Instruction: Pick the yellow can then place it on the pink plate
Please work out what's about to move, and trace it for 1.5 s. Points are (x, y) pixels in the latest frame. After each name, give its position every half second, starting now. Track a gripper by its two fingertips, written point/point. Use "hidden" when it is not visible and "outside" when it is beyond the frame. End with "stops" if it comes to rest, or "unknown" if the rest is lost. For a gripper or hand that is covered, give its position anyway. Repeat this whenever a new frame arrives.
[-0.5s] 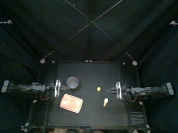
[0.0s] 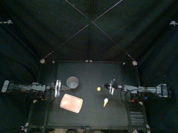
right gripper: (102, 85)/(102, 86) (98, 82)/(97, 89) (98, 85)/(97, 90) (97, 86)/(98, 91)

